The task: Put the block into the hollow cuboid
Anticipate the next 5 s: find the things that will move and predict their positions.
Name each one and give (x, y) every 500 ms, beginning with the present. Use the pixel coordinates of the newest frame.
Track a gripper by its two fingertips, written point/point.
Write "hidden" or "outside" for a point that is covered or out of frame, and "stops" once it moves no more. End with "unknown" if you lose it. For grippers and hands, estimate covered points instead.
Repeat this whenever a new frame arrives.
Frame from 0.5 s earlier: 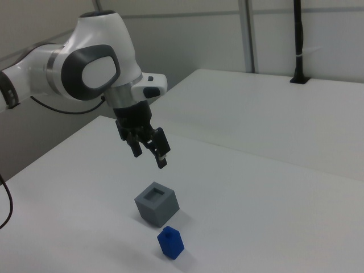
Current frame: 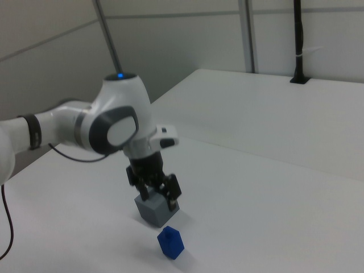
blue block: (171, 243) (171, 242) (171, 241) (171, 239) (164, 220) (157, 201) (151, 186) (152, 187) stops
gripper: (173, 208)/(148, 200) (174, 242)/(149, 234) (180, 245)/(157, 236) (176, 236)/(163, 231) (171, 197)/(158, 193) (154, 182)/(142, 178) (155, 182)/(145, 177) (155, 184)/(146, 179) stops

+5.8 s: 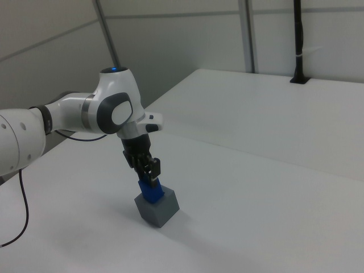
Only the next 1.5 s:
gripper: (154, 185)/(145, 181) (155, 187)/(145, 182) (157, 188)/(143, 180) (148, 167)/(129, 159)

